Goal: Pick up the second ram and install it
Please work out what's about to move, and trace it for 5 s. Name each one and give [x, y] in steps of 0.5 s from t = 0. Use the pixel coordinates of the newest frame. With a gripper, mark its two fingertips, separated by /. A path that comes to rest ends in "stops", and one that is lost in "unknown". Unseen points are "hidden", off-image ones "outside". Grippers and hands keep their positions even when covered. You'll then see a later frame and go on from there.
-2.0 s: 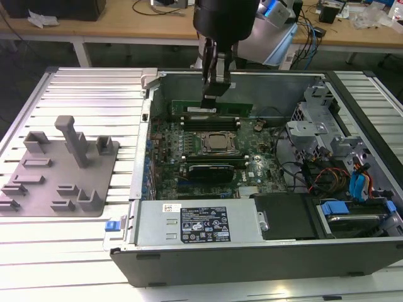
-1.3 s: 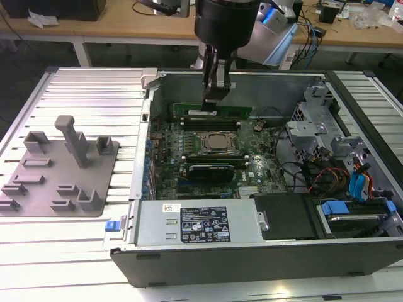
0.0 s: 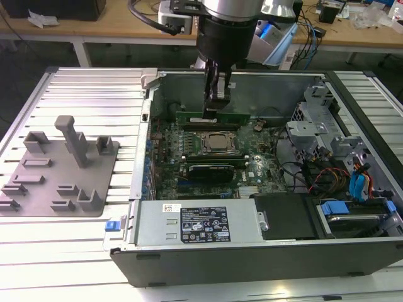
green RAM stick: [213, 120] [212, 122] [213, 124] [215, 126] [217, 128] [216, 132] [216, 135] [215, 137] stops
gripper: [206, 126]/[206, 126] [205, 126]/[205, 126] [206, 129]/[206, 129] [208, 131]/[208, 131] [210, 134]/[210, 134] [210, 139]/[210, 139] [210, 141]/[210, 141] stops

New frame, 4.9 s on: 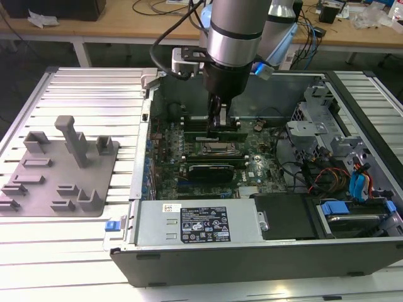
green RAM stick: [215, 138] [215, 140] [215, 142] [214, 145] [214, 147] [214, 149] [215, 151] stops
gripper: [209, 143]/[209, 143] [209, 145]/[209, 145] [209, 147]/[209, 147] [208, 150]/[208, 150] [208, 152]/[208, 152] [208, 155]/[208, 155] [209, 156]/[209, 156] [211, 157]/[211, 157] stops

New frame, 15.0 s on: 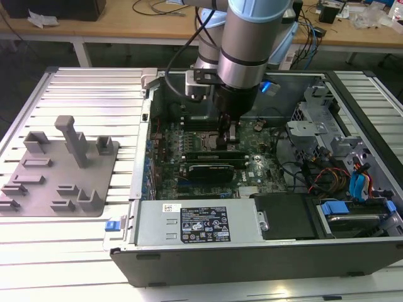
gripper: [219, 153]/[219, 155] [220, 154]/[220, 154] [221, 154]/[221, 154] [222, 154]/[222, 154] [223, 154]/[223, 154] [223, 154]/[223, 154] [226, 154]/[226, 154] [235, 154]/[235, 154] [240, 153]/[240, 153] [240, 155]/[240, 155] [240, 157]/[240, 157]

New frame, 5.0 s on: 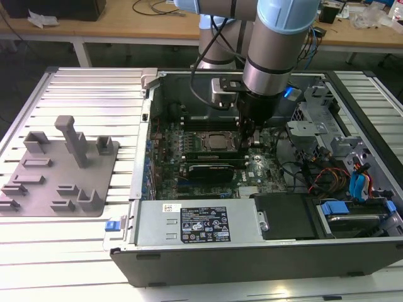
gripper: [240, 157]/[240, 157] [240, 158]/[240, 158] [240, 158]/[240, 158] [240, 159]/[240, 159] [240, 159]/[240, 159] [241, 154]/[241, 154] [241, 152]/[241, 152] [222, 153]/[222, 153] [206, 154]/[206, 154] [203, 157]/[203, 157] [202, 159]/[202, 159]

